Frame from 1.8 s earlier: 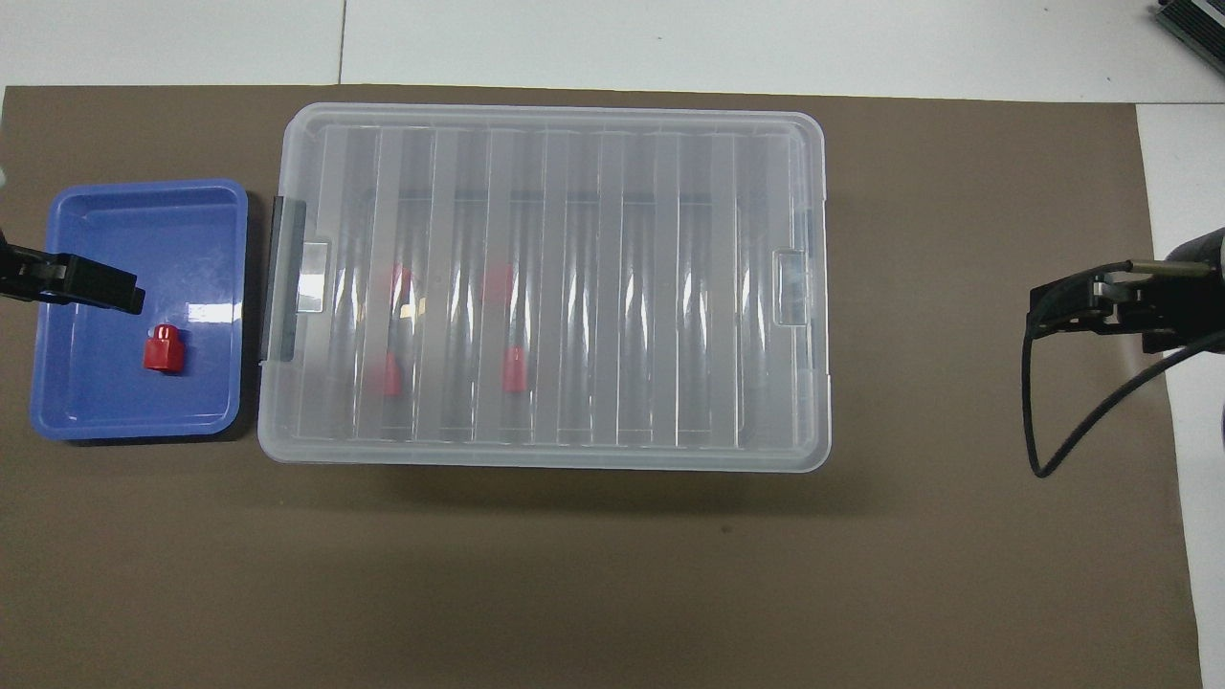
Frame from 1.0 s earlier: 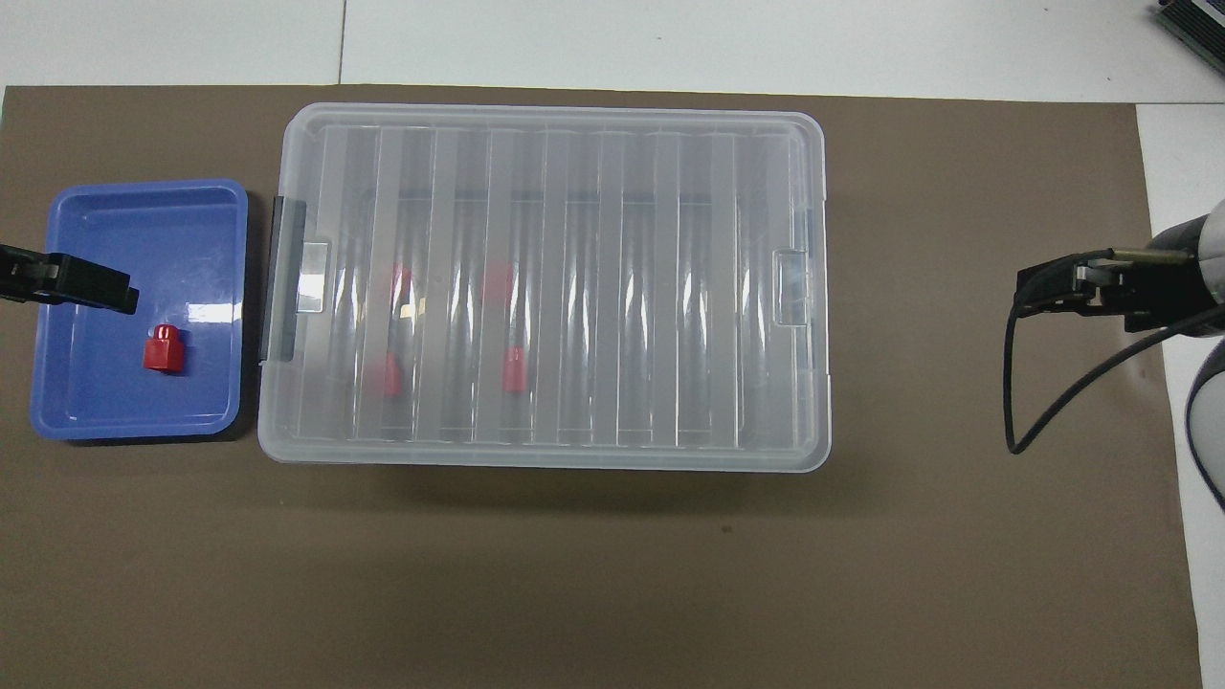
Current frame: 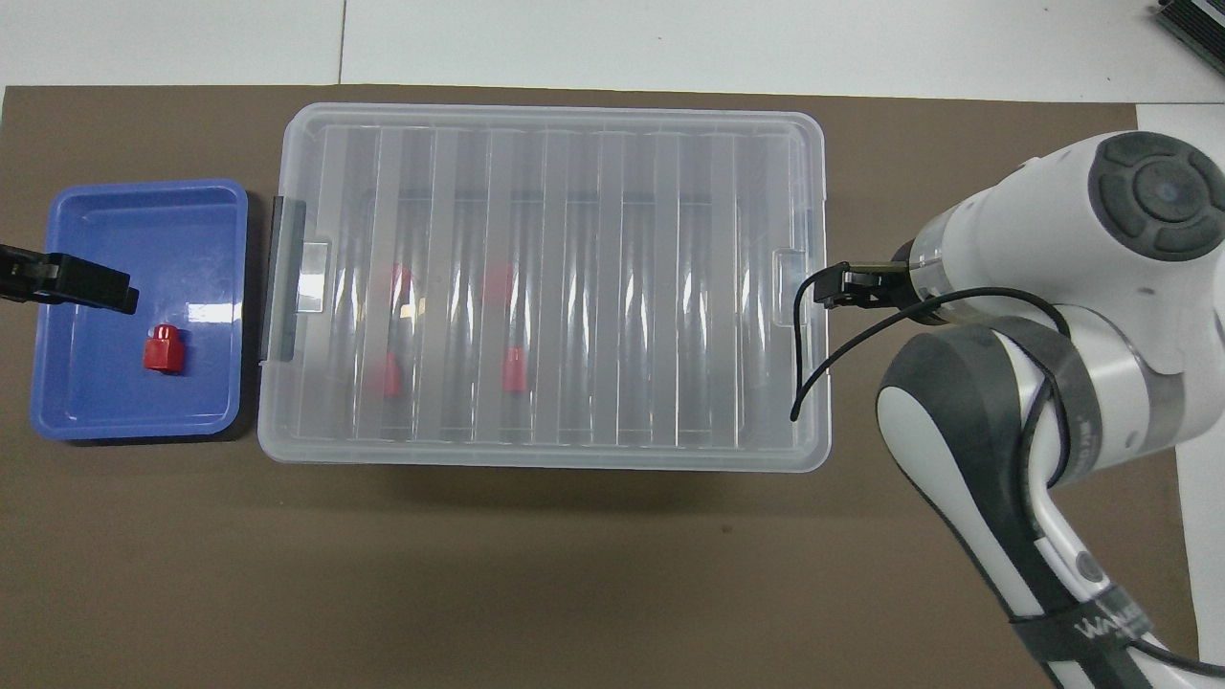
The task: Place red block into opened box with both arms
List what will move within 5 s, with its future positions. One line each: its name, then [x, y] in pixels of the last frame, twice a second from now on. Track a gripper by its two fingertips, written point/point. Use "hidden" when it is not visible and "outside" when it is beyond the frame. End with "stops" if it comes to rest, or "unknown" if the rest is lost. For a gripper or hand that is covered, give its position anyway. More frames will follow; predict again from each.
clear plastic box lid: [547, 287] [547, 287] [572, 287] [624, 287] [683, 289] [741, 291] [767, 291] stops
robot's left gripper: [122, 298]/[19, 289] [122, 298]/[19, 289] [122, 298]/[19, 289] [122, 298]/[19, 289] [122, 298]/[19, 289] [122, 298]/[19, 289] [122, 298]/[19, 289] [112, 282]/[8, 282] [95, 288]/outside [160, 298]/[80, 294] [176, 317]/[103, 309]
robot's right gripper: [914, 305]/[831, 298] [874, 319]/[797, 315] [902, 312]/[825, 312] [955, 300]/[880, 313] [1003, 289]/[933, 318] [1060, 281]/[998, 325] [1083, 279]/[1024, 328] [1097, 292]/[1029, 335] [1052, 314]/[964, 332] [1024, 318]/[928, 311] [1119, 309]/[1012, 292]

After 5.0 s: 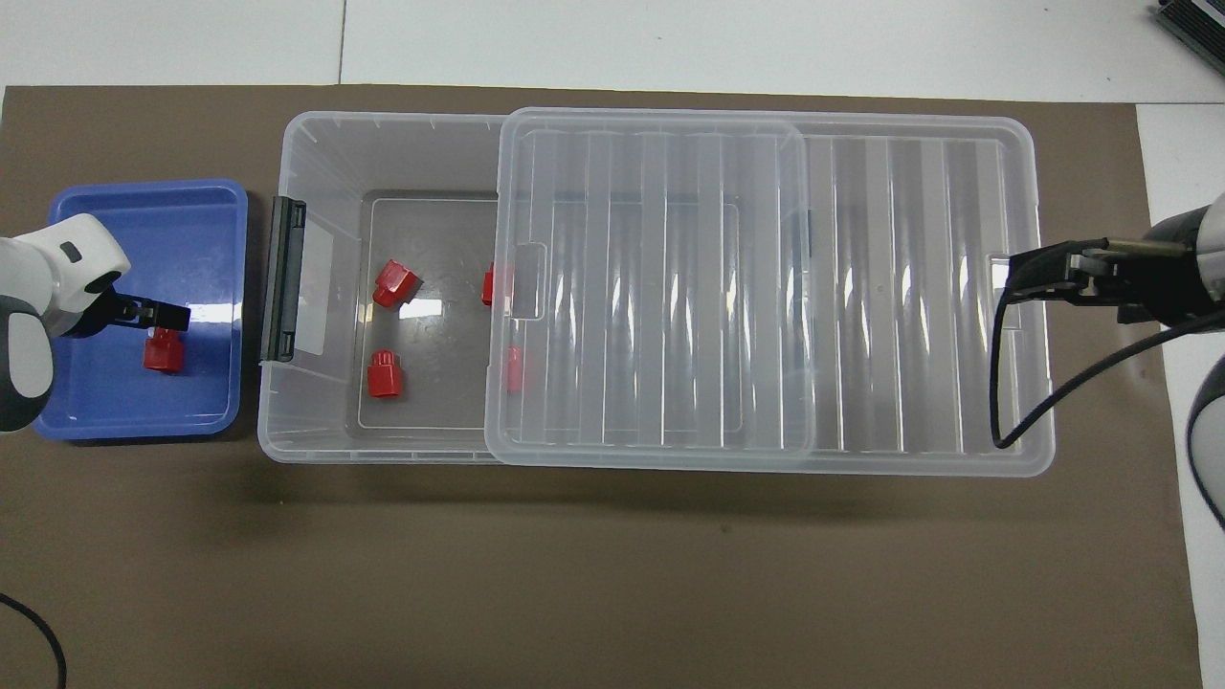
red block: [165, 348] [165, 348] [165, 348] [165, 348] [137, 340] [129, 307] [245, 281] [358, 289] [393, 309] [412, 320] [427, 335]
robot's left gripper: [176, 317]/[103, 309] [181, 341]/[110, 336] [191, 345]/[120, 341] [183, 346]/[141, 344] [171, 348]/[146, 347] [86, 297]/[52, 300] [278, 258]/[247, 269] [371, 271]/[345, 286] [406, 291]/[381, 304] [419, 301]/[394, 313] [432, 323]/[409, 334]
robot's right gripper: [1119, 309]/[1012, 292] [1143, 329]/[1036, 308] [1139, 332]/[1033, 314] [1136, 336]/[1029, 320] [1133, 340]/[1026, 325] [1135, 335]/[1028, 319] [1142, 335]/[1036, 320] [1139, 338]/[1033, 323] [1140, 341]/[1034, 325] [1137, 338]/[1036, 323] [1113, 321]/[1057, 312]

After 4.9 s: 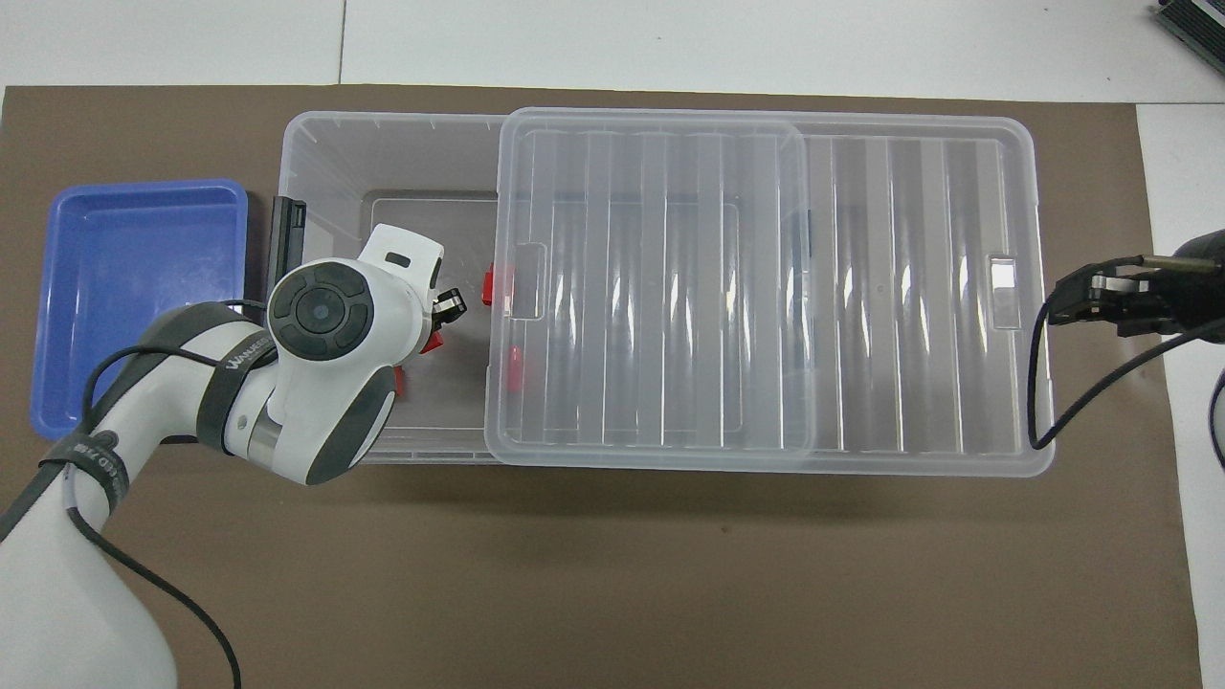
clear plastic box lid: [768, 291] [768, 291] [768, 291] [768, 291] [768, 291] [762, 291] [707, 290] [631, 288] [578, 287] [556, 287] [549, 287]
robot's left gripper: [430, 317]/[407, 329] [449, 332]/[427, 343] [452, 331]/[430, 341] [463, 326]/[415, 350] [434, 295]/[384, 320] [298, 276]/[229, 295] [152, 282]/[45, 289] [81, 288]/outside [167, 294]/[59, 292] [144, 307]/[32, 307] [142, 307]/[29, 307]
robot's right gripper: [1125, 324]/[1054, 313] [1091, 303]/[1090, 303] [1084, 283]/[1083, 282] [1073, 278]/[1072, 278] [1063, 279]/[1063, 278] [1045, 284]/[1044, 284] [987, 282]/[986, 282] [906, 295]/[906, 295] [850, 306]/[849, 306] [842, 308]/[842, 308] [834, 310]/[833, 310]

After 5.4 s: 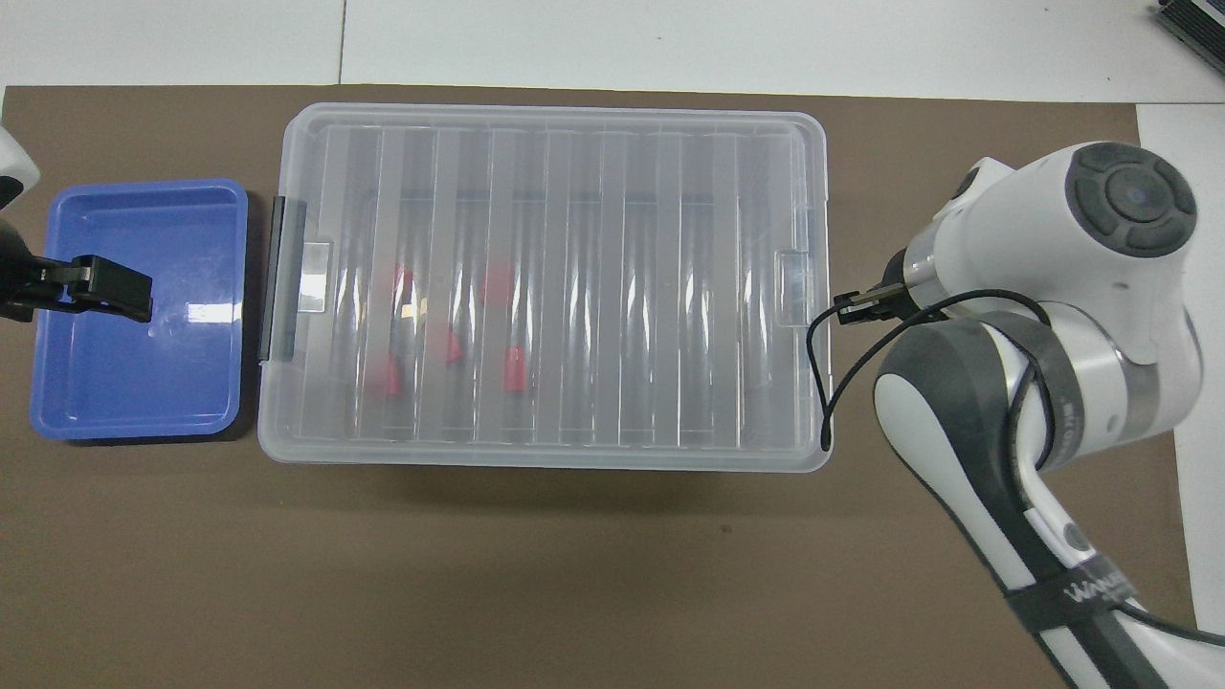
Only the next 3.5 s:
robot's left gripper: [137, 307]/[24, 308] [137, 307]/[24, 308] [137, 307]/[24, 308] [137, 307]/[24, 308] [139, 307]/[26, 308] [146, 309]/[35, 309] [158, 308]/[50, 310] [166, 307]/[61, 310]
robot's right gripper: [863, 311]/[862, 311] [999, 322]/[961, 322] [1115, 320]/[1017, 312] [1176, 308]/[1067, 298] [1161, 327]/[1052, 319] [1155, 331]/[1048, 321] stops

